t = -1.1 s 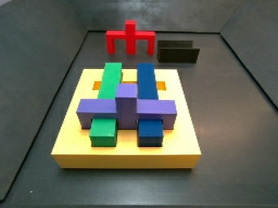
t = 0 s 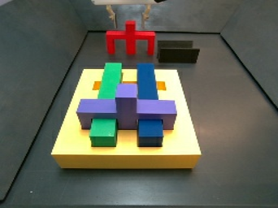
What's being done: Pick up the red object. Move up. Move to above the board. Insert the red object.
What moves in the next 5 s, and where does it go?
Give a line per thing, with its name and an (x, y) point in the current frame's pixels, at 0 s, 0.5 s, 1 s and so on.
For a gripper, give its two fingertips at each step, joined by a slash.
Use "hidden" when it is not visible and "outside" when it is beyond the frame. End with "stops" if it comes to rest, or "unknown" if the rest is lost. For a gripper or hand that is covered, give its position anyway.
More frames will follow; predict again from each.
red three-pronged block: (131, 38) (131, 38) (128, 37) (127, 34) (127, 31) (126, 24) (124, 0) hidden hidden hidden (129, 0)
two-finger robot gripper: (116, 28)/(143, 28) (115, 31)/(142, 31) (122, 31)/(133, 31) (121, 28)/(133, 28) (120, 26)/(132, 26) (119, 23)/(132, 23) outside outside outside outside outside

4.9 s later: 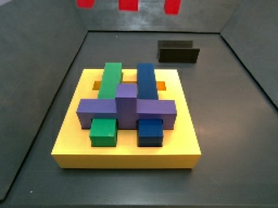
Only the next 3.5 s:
red three-pronged block: (129, 0) (130, 14) (132, 42) (131, 50) (131, 57) (131, 62) (130, 64) (131, 69)
two-finger robot gripper: outside outside (122, 34)/(144, 35) (121, 43)/(143, 44) (121, 50)/(142, 51) (121, 55)/(142, 56) (121, 57)/(141, 58) (121, 63)/(142, 64)

